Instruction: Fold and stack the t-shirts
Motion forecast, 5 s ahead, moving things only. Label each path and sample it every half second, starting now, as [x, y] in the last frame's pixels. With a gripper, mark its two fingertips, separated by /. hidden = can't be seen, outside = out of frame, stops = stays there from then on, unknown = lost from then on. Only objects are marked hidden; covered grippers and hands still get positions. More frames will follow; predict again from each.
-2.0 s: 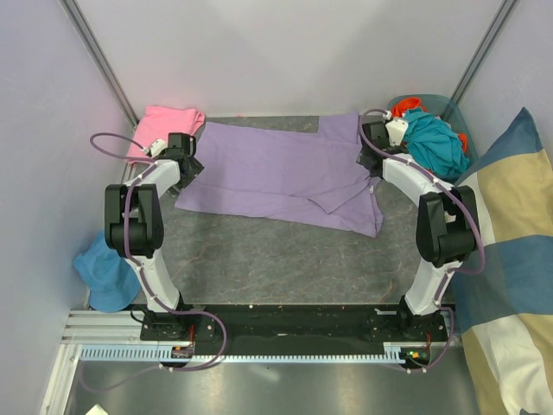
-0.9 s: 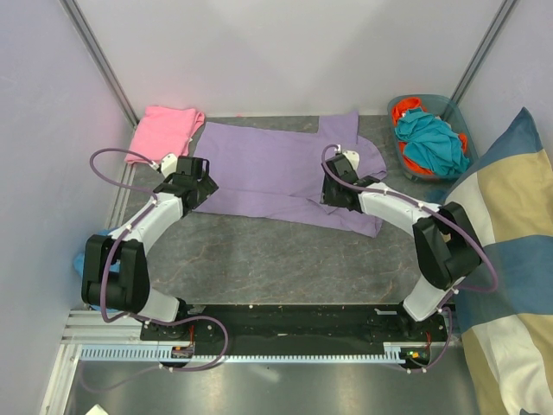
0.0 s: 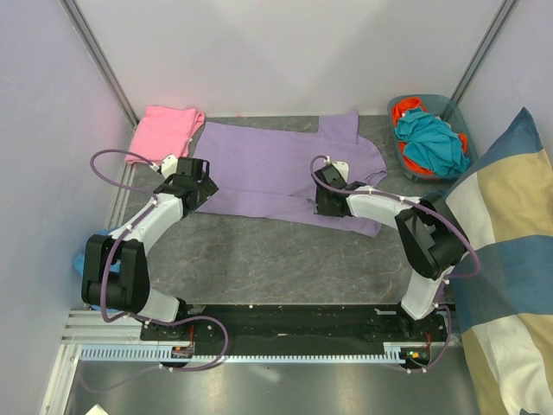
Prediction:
robot's left gripper: [188, 208]/[209, 190] [188, 208]/[209, 190] [188, 209]/[210, 191] [188, 209]/[210, 191] [190, 209]/[211, 191] [190, 210]/[212, 192] [192, 215]/[213, 197] [191, 215]/[213, 197] [186, 216]/[207, 198] [182, 217]/[202, 198] [180, 217]/[199, 198]
robot's right gripper: [320, 210]/[333, 211] [327, 208]/[328, 208] [321, 193]/[321, 193] [321, 186]/[322, 186] [315, 173]/[334, 173] [328, 187]/[349, 188] [346, 211]/[369, 216] [360, 223]/[383, 232] [354, 226]/[376, 235] [362, 227]/[384, 236] [369, 229]/[388, 238]

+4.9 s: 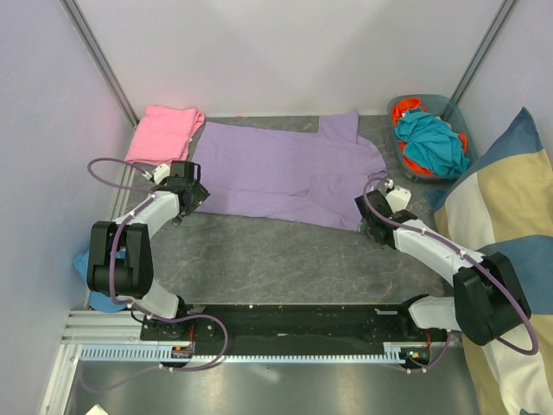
purple t-shirt: [287, 175] [287, 175] [287, 175] [287, 175] [287, 175] [287, 175] [287, 176] [289, 179] [289, 189] [289, 203] [289, 211]
robot's left gripper: [180, 217]/[200, 198] [179, 217]/[198, 198] [175, 218]/[193, 198] [173, 210]/[189, 194] [175, 208]/[185, 197] [176, 206]/[180, 202] [180, 205]/[181, 204] [182, 209]/[182, 209] [184, 230]/[184, 230] [181, 260]/[181, 260] [176, 269]/[176, 269]
robot's right gripper: [368, 230]/[388, 238] [365, 230]/[383, 237] [370, 233]/[370, 233] [371, 233]/[371, 233] [371, 233]/[371, 233] [372, 233]/[372, 233] [372, 233]/[372, 233] [375, 234]/[375, 234] [384, 241]/[384, 241] [391, 250]/[391, 250] [397, 255]/[397, 255]

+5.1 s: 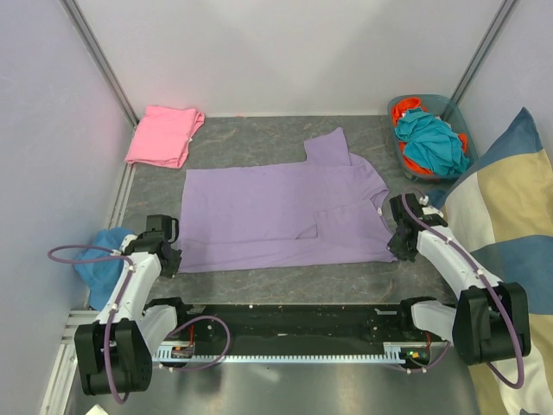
robot's left gripper: [174, 269]/[174, 269] [172, 268]/[172, 268] [166, 279]/[173, 260] [154, 252]/[164, 223] [157, 222]/[172, 196] [169, 181]/[187, 162] [173, 181]/[191, 163] [173, 183]/[192, 165] [174, 184]/[192, 166] [175, 180]/[192, 165] [177, 176]/[192, 165]
robot's right gripper: [398, 256]/[398, 256] [400, 258]/[400, 258] [394, 258]/[402, 264] [391, 227]/[414, 242] [378, 191]/[402, 202] [347, 146]/[369, 152] [334, 141]/[352, 144] [335, 138]/[351, 142] [342, 136]/[348, 138] stops

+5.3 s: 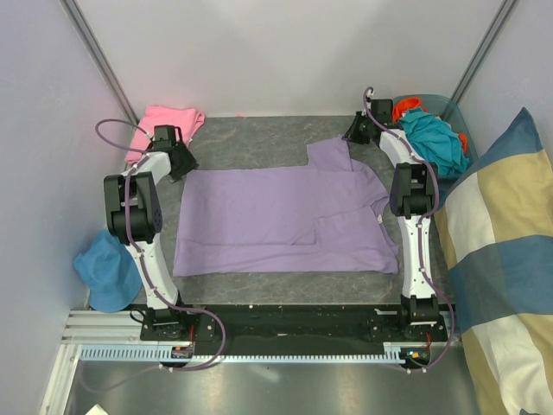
robot's left gripper: [182, 177]/[195, 168] [184, 173]/[193, 166] [183, 175]/[193, 169] [184, 173]/[193, 169] [184, 174]/[197, 168] [188, 175]/[190, 174] [189, 174]/[189, 174] [196, 175]/[196, 175] [192, 168]/[192, 168] [185, 180]/[185, 180] [177, 187]/[177, 187]
robot's right gripper: [345, 139]/[345, 139] [345, 139]/[345, 139] [345, 139]/[345, 139] [346, 139]/[346, 139] [346, 139]/[346, 139] [350, 139]/[350, 139] [350, 139]/[350, 139] [351, 140]/[351, 140] [359, 131]/[359, 131] [379, 150]/[379, 150] [385, 177]/[385, 177]

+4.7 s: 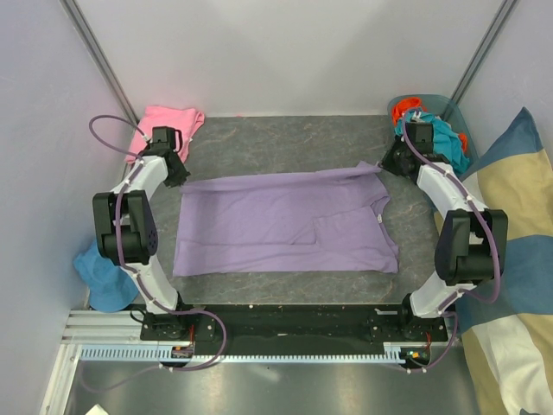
purple t-shirt: [287, 223] [287, 230] [287, 234] stops
robot's left gripper: [180, 183]/[180, 183] [176, 195]/[176, 195] [177, 213]/[177, 213] [177, 218]/[177, 218] [175, 223]/[175, 223] [161, 240]/[184, 223] [154, 225]/[176, 205] [157, 223]/[178, 203] stops
robot's right gripper: [382, 164]/[382, 164] [389, 183]/[389, 183] [387, 214]/[387, 214] [387, 224]/[387, 224] [387, 232]/[387, 232] [382, 230]/[394, 238] [382, 218]/[399, 228] [354, 215]/[371, 223] [340, 214]/[357, 220] [333, 215]/[350, 221] [332, 224]/[349, 229]

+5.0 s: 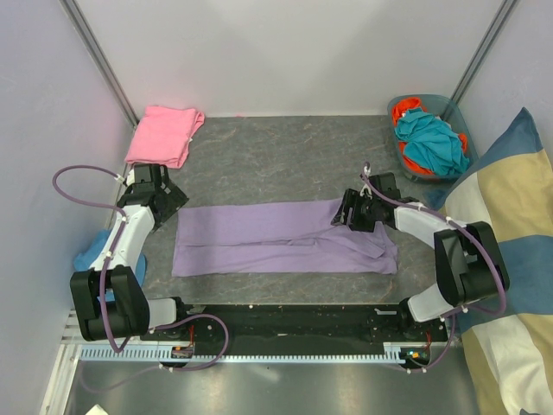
robot's right gripper: [332, 223]/[349, 228] [334, 225]/[351, 230] [334, 223]/[351, 228] [332, 214]/[350, 218] [331, 212]/[348, 216] [332, 222]/[348, 226] [336, 227]/[344, 229] [338, 230]/[341, 230] [340, 231]/[340, 231] [341, 230]/[341, 230] [339, 237]/[339, 237]

